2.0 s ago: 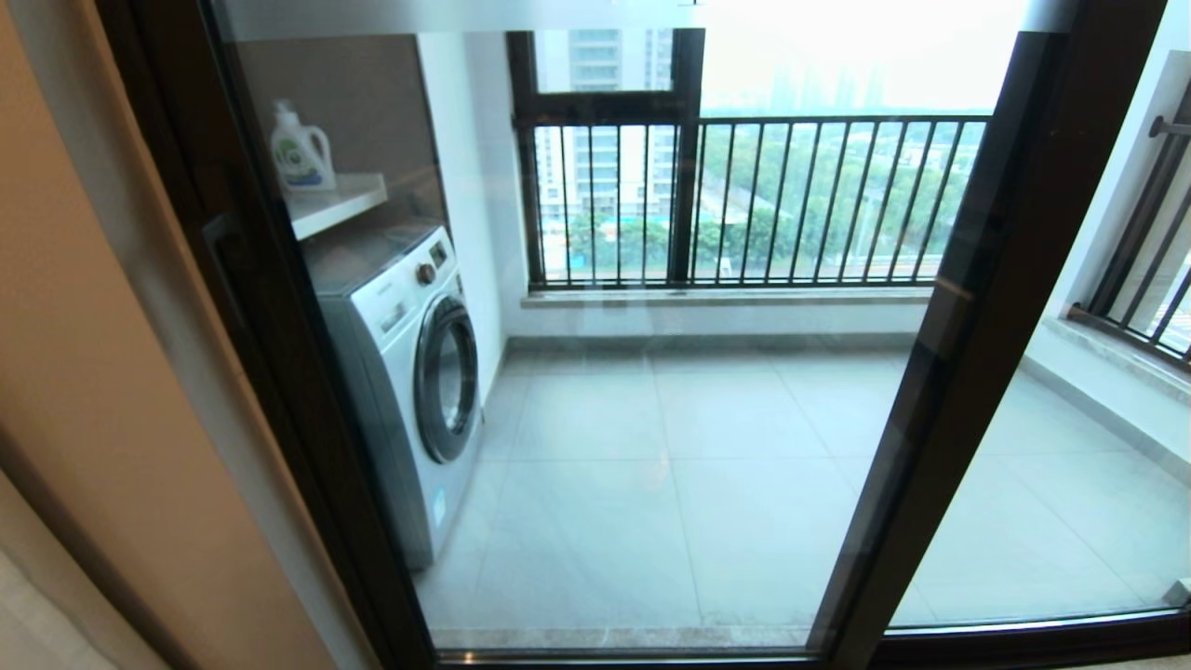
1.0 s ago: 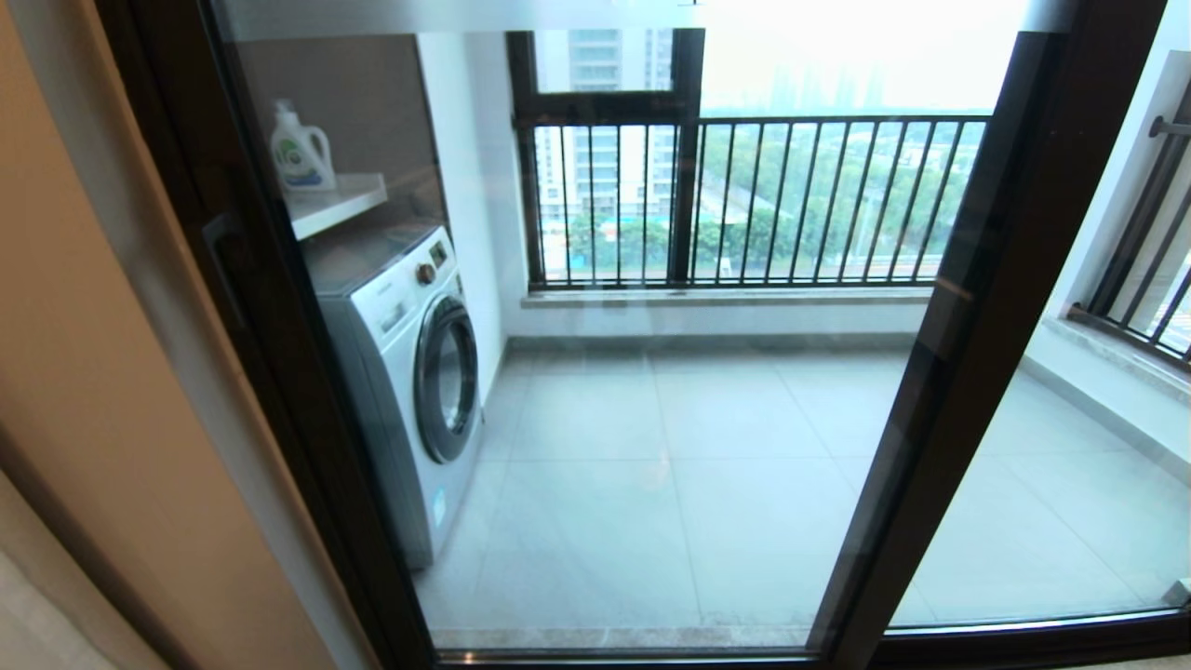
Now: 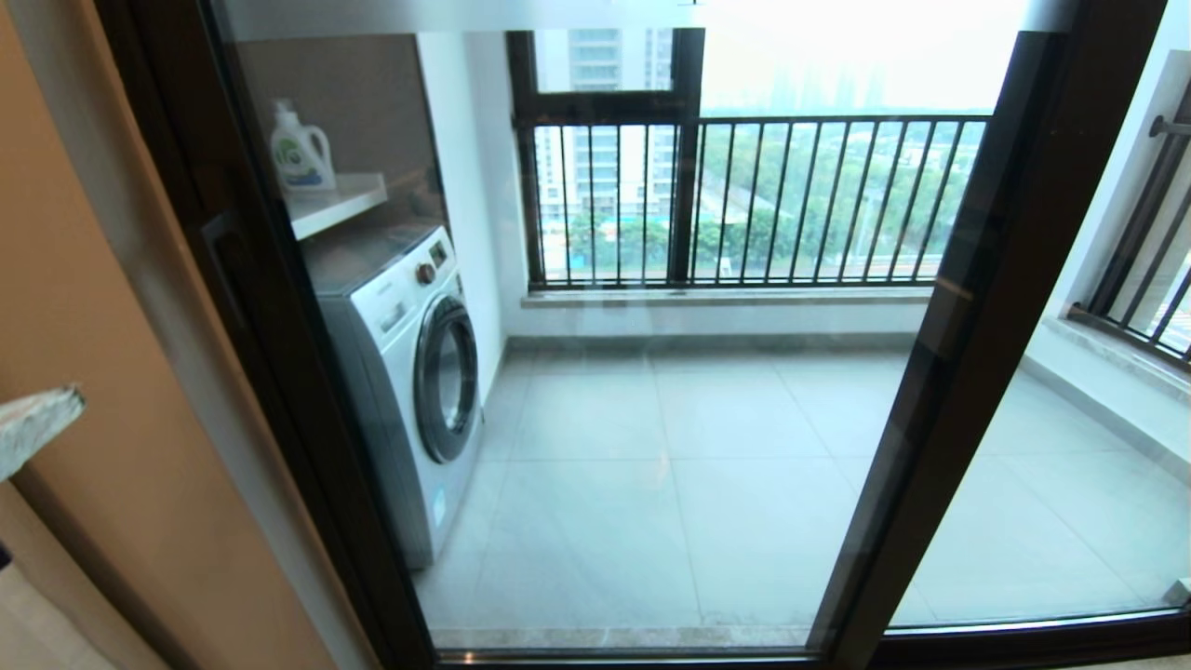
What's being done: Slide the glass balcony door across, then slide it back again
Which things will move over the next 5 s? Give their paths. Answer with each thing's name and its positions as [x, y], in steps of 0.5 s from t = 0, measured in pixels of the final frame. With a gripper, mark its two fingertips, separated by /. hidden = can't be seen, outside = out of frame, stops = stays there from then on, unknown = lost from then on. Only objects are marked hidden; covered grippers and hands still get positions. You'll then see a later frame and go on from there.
robot's left gripper: [89, 366]/[93, 367] [193, 215]/[197, 215] [176, 239]/[179, 239] [201, 245]/[204, 245] [164, 243]/[167, 243] [186, 250]/[190, 250] [209, 256]/[212, 257] [224, 248]/[227, 248] [234, 247]/[237, 247] [246, 244]/[249, 245] [244, 265]/[247, 265]

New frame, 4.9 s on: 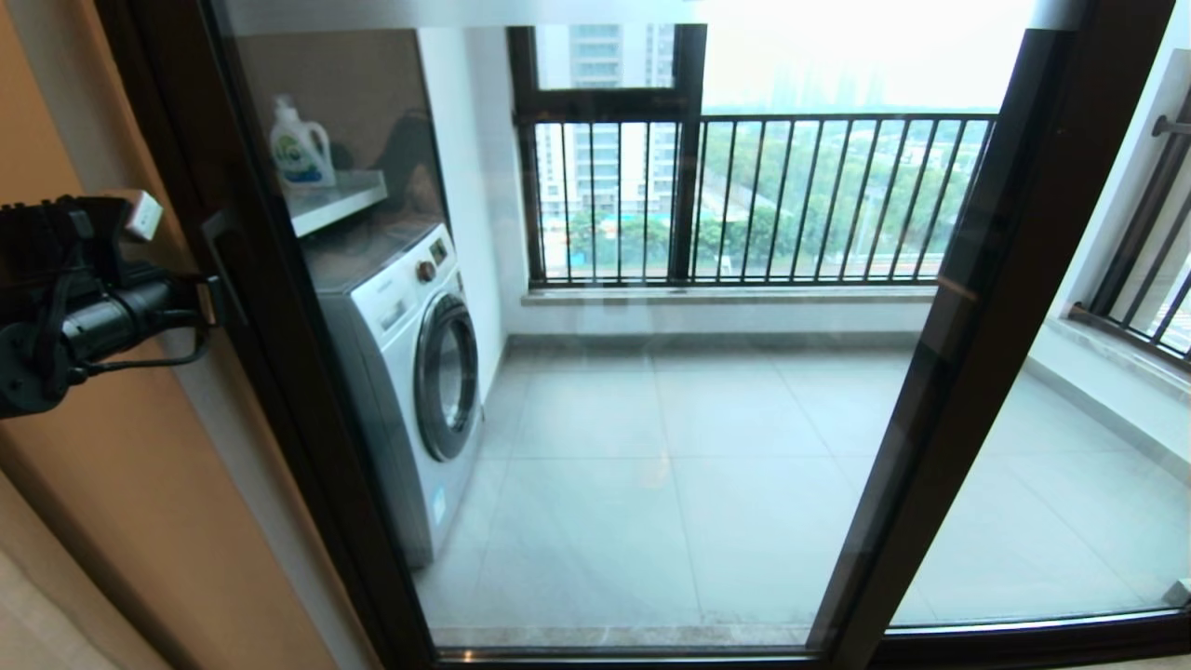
robot's left gripper: [248, 263]/[251, 263] [234, 262]/[236, 263] [271, 274]/[274, 275] [297, 256]/[300, 256] [300, 227]/[303, 228] [300, 254]/[303, 254] [246, 258]/[249, 258] [220, 150]/[223, 151] [269, 136]/[273, 136] [266, 180]/[269, 180] [271, 211]/[274, 211]

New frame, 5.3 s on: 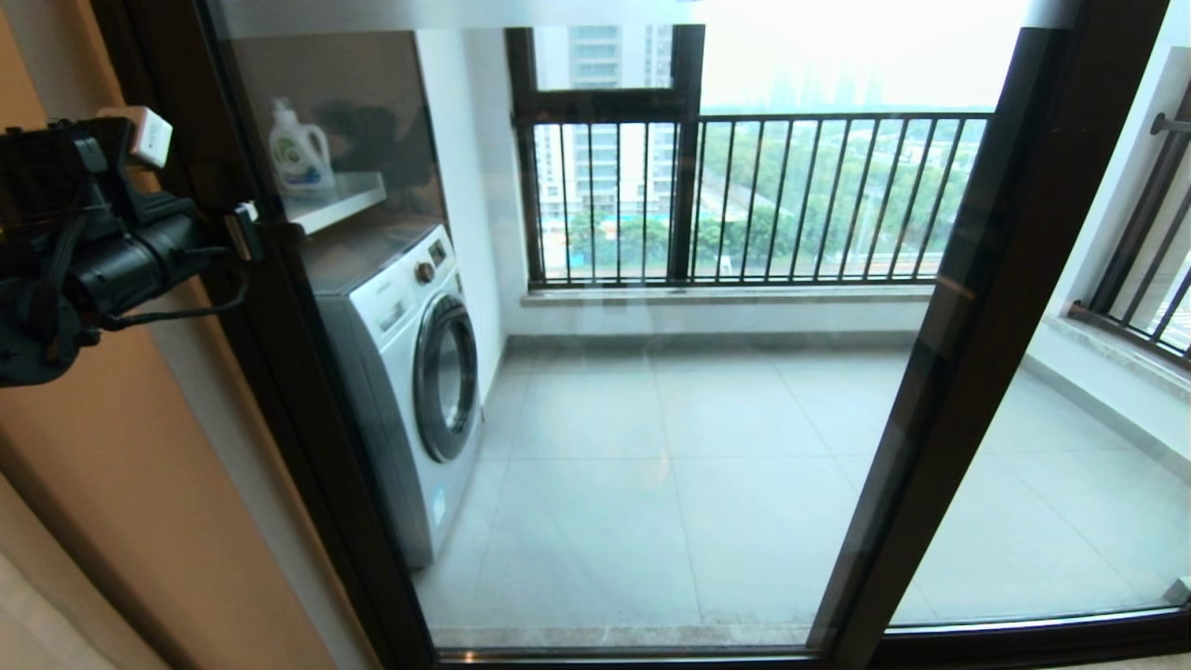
robot's left gripper: [271, 218]/[274, 218] [276, 233]/[279, 233] [284, 258]/[287, 258] [282, 262]/[285, 262] [256, 277]/[259, 277] [238, 281]/[241, 281] [250, 268]/[253, 268] [246, 245]/[249, 245] [169, 222]/[172, 222] [164, 224]/[168, 224] [184, 224]/[187, 224]

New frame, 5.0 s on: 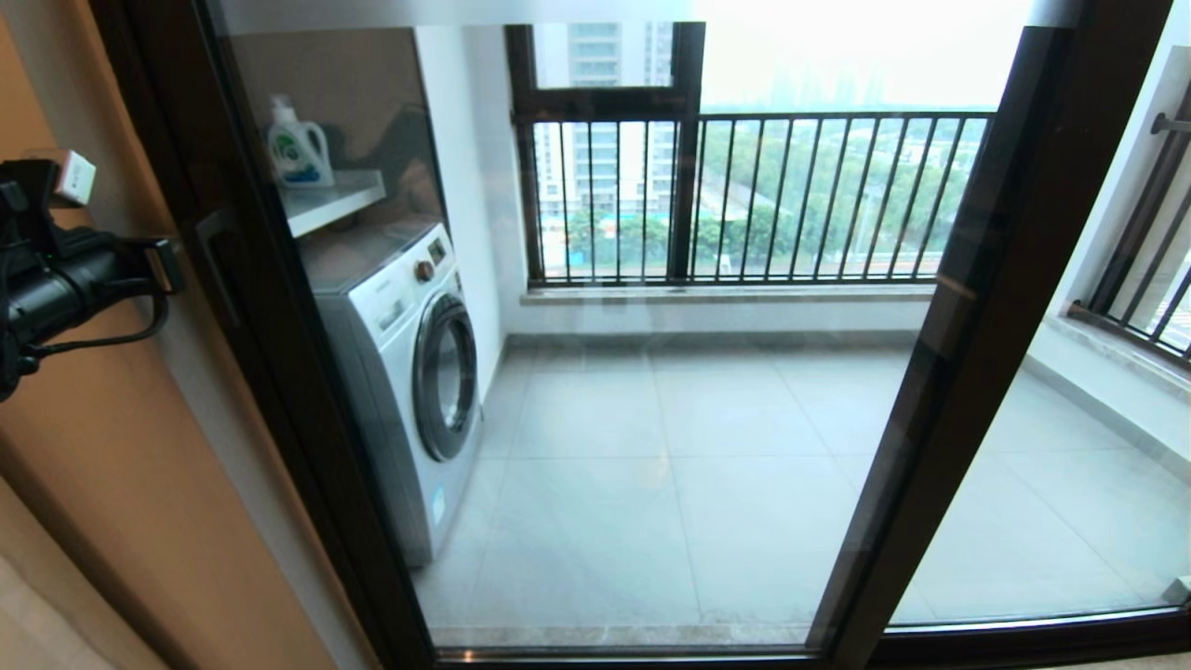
dark-framed glass sliding door: [636, 324] [636, 324] [638, 324] [642, 324] [648, 324] [679, 324] [718, 324] [744, 325] [762, 326] [773, 326] [790, 327]
robot's left gripper: [184, 224]/[187, 224] [226, 229]/[228, 230] [246, 229]/[248, 230] [261, 226]/[264, 226] [270, 225]/[272, 225] [290, 223]/[293, 223] [313, 213]/[316, 213] [349, 215]/[351, 215] [380, 216]/[383, 216] [416, 220]/[419, 220] [448, 225]/[451, 225]

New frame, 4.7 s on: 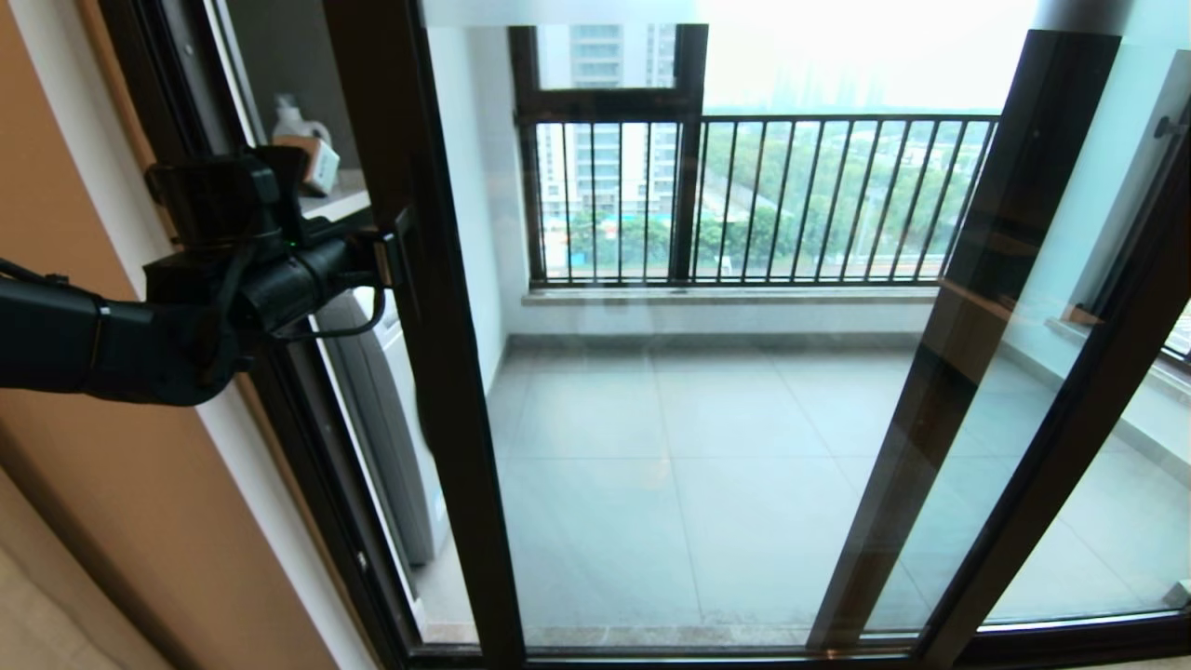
dark-framed glass sliding door: [776, 326] [797, 327] [820, 328] [839, 329] [855, 329] [870, 330] [882, 331] stops
robot's left gripper: [427, 221]/[429, 221] [457, 227]/[460, 227] [487, 212]/[490, 212] [525, 213]/[528, 214] [559, 210]/[562, 211] [590, 215]/[593, 216] [607, 215]/[610, 216] [571, 241]/[574, 241] [433, 266]/[436, 267] [70, 308]/[75, 309] outside

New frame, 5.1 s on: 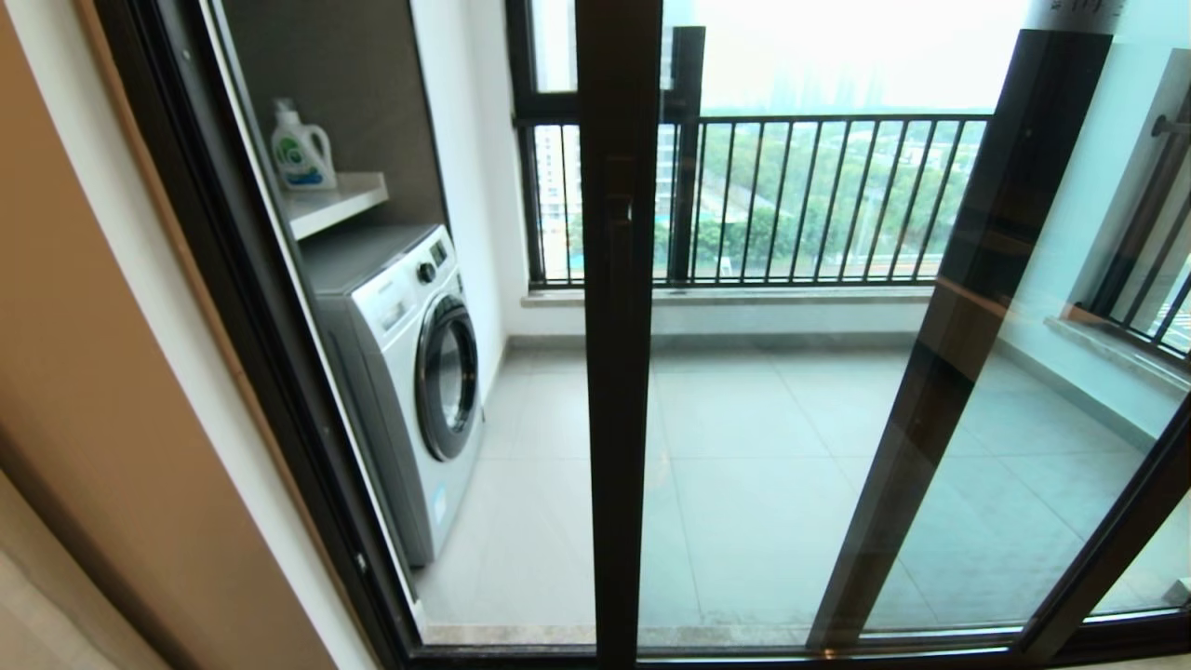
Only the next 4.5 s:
robot's right gripper: outside outside outside outside outside [1045, 257]/[1048, 257] [906, 269]/[909, 269] [921, 276]/[923, 276] [950, 254]/[952, 255] [1042, 202]/[1044, 203]

